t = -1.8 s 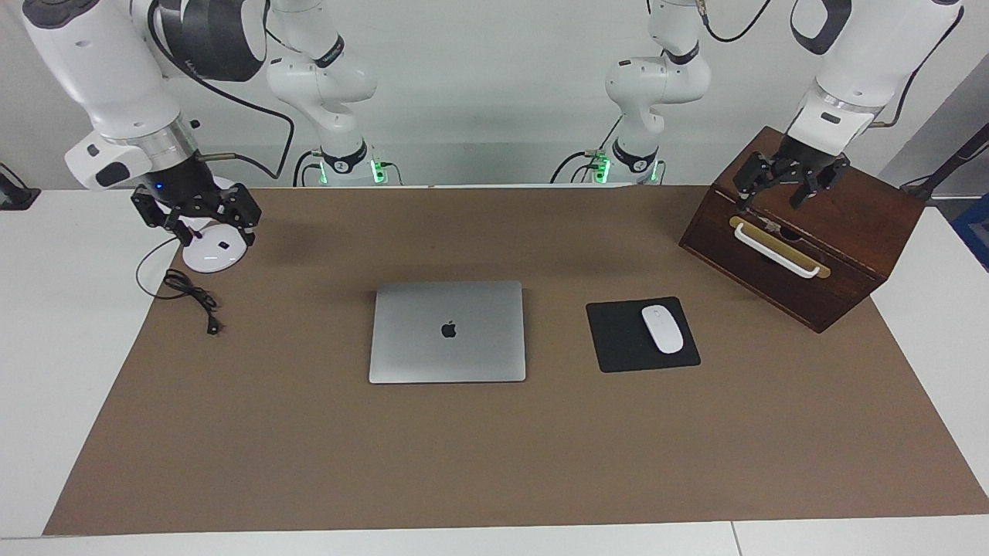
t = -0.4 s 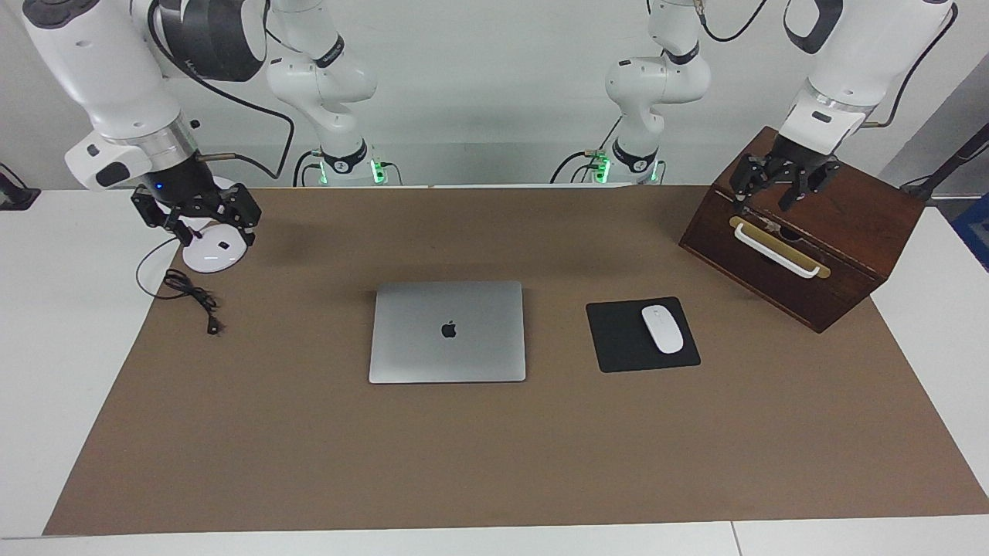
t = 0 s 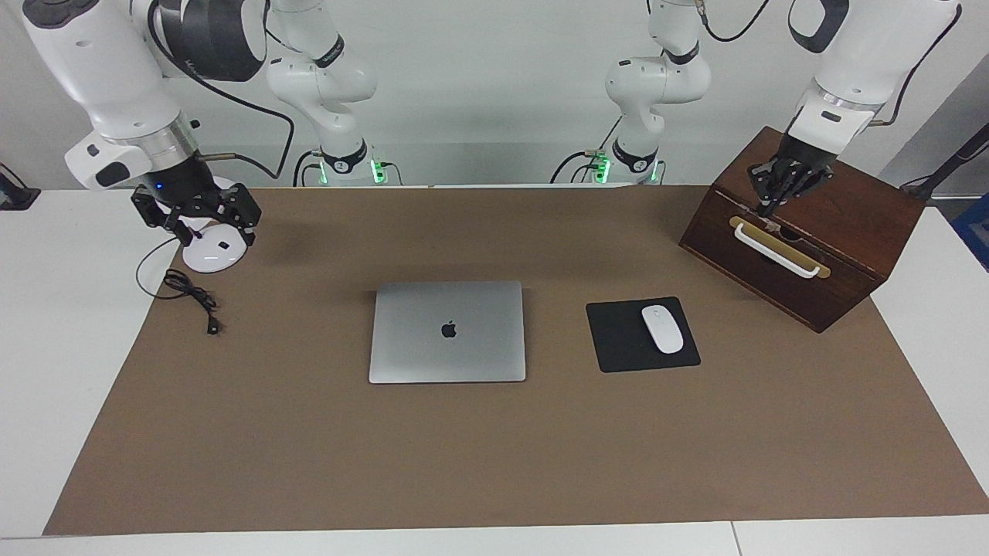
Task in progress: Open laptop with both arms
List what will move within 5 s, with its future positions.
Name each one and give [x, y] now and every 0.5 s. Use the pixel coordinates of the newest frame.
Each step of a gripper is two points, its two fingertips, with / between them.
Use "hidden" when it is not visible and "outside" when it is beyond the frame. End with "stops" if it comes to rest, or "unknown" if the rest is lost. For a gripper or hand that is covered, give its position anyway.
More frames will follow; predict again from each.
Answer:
robot's left gripper: [762, 212]/[768, 212] [769, 222]/[769, 222] [741, 238]/[741, 238] [667, 245]/[668, 245] [627, 249]/[627, 249] [589, 256]/[589, 256] [556, 266]/[557, 266] [534, 271]/[534, 271] [526, 278]/[527, 279] [521, 289]/[522, 289] [519, 294]/[519, 294]
robot's right gripper: [191, 242]/[249, 242] [194, 243]/[253, 242] [241, 244]/[300, 238] [260, 244]/[317, 239] [324, 232]/[376, 222] [360, 229]/[405, 210] [397, 233]/[430, 211] [412, 259]/[440, 236] [420, 272]/[446, 249] [424, 281]/[449, 257] [424, 281]/[449, 258]

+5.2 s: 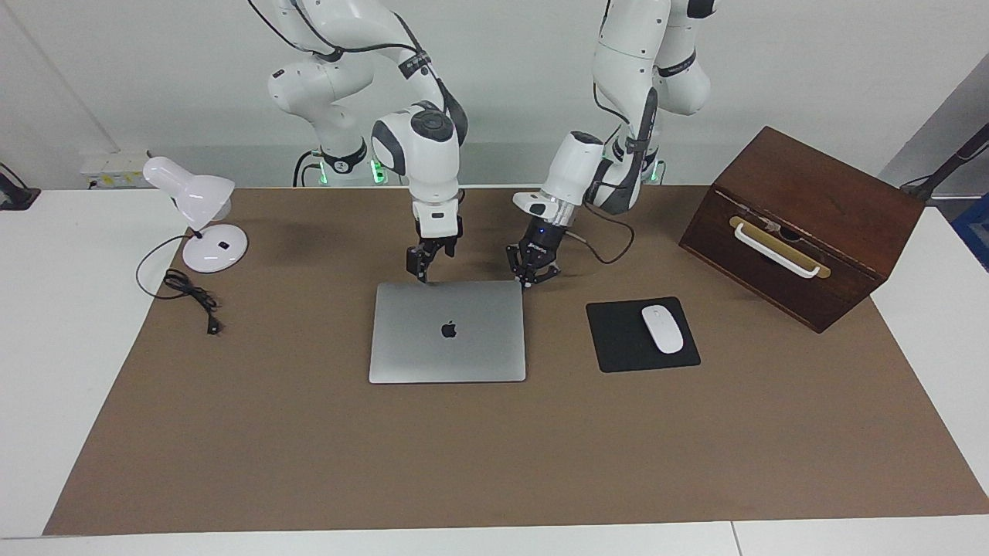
robot's right gripper: [424, 281]/[449, 258] [424, 281]/[449, 258] [426, 287]/[452, 264] [423, 294]/[449, 270] [424, 295]/[450, 272] [423, 303]/[449, 279] [423, 307]/[449, 284] [423, 308]/[448, 284] [422, 305]/[447, 282] [412, 321]/[441, 298] [406, 327]/[436, 303]

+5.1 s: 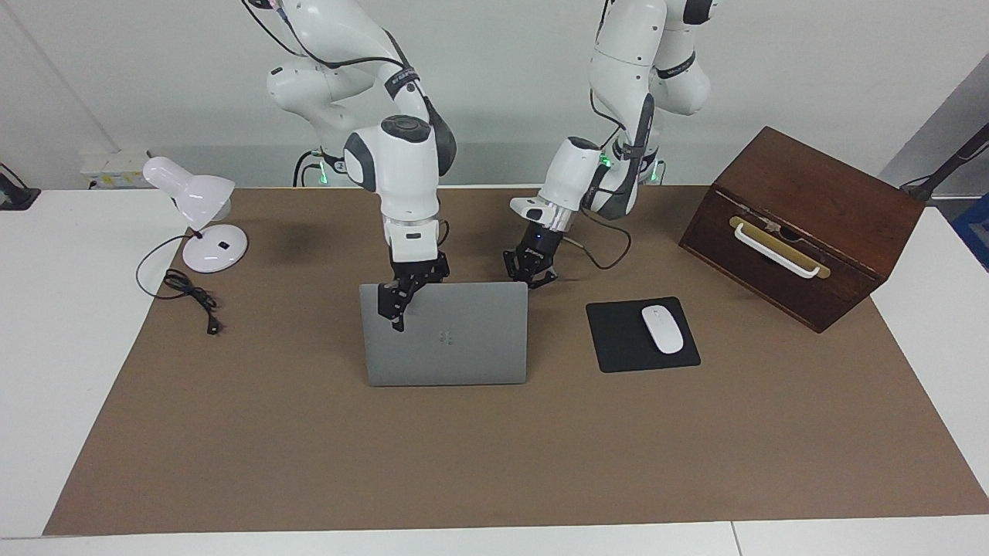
robot's left gripper: [515, 301]/[515, 301] [515, 301]/[515, 301] [515, 301]/[515, 301] [515, 301]/[515, 301] [515, 301]/[515, 301] [515, 301]/[515, 301] [510, 306]/[511, 306] [517, 297]/[517, 297] [549, 273]/[549, 274] [600, 243]/[631, 251] [634, 214]/[682, 222]
robot's right gripper: [400, 329]/[431, 305] [372, 344]/[408, 318] [350, 363]/[390, 335] [350, 370]/[392, 342] [339, 376]/[384, 347] [336, 346]/[382, 317] [322, 287]/[371, 260] [300, 232]/[354, 214] [281, 196]/[335, 182] [256, 200]/[308, 190] [257, 209]/[310, 204]

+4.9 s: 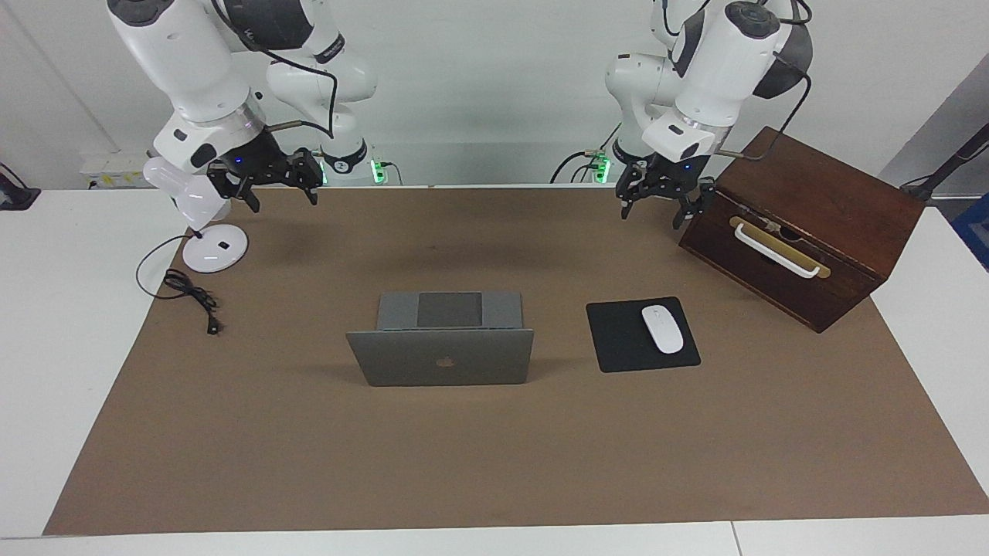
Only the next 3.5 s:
robot's left gripper: [627, 218]/[674, 226] [688, 218]/[734, 220] [732, 188]/[778, 186] [743, 171]/[791, 169] [748, 188]/[795, 184] stops
robot's right gripper: [260, 208]/[313, 201] [251, 215]/[304, 213] [252, 215]/[306, 213] [255, 216]/[308, 216] [225, 207]/[278, 210] stops

